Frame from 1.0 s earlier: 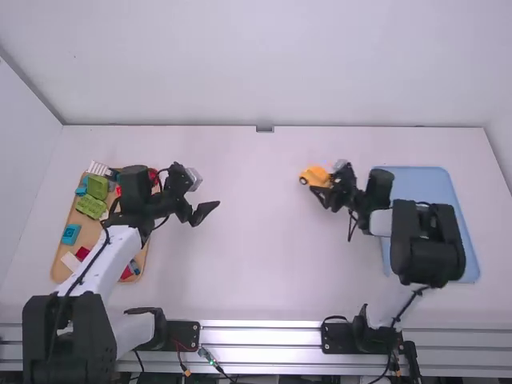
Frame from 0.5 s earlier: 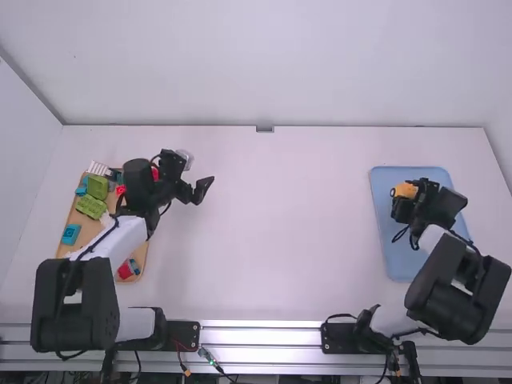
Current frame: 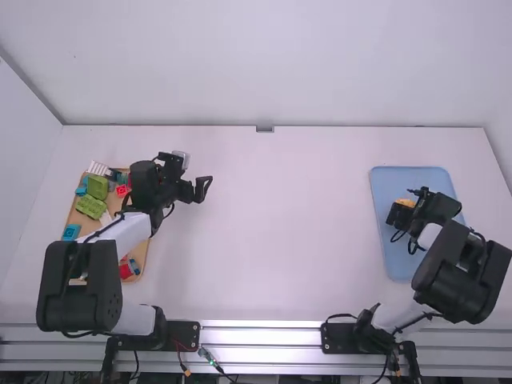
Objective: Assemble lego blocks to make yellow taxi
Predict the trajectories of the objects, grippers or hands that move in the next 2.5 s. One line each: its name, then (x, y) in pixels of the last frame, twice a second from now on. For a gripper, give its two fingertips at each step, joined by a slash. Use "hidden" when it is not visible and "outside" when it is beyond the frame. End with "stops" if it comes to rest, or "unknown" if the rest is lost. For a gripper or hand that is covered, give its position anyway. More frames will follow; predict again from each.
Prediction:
robot's left gripper: (186, 169)/(212, 178) (176, 163)/(206, 171) (172, 158)/(202, 167) (161, 187)/(184, 191) (164, 219)/(173, 220) (167, 223)/(168, 223)
robot's right gripper: (393, 209)/(424, 219) (386, 175)/(423, 179) (366, 144)/(404, 143) (365, 157)/(393, 158) (367, 196)/(379, 196) (365, 220)/(365, 220)

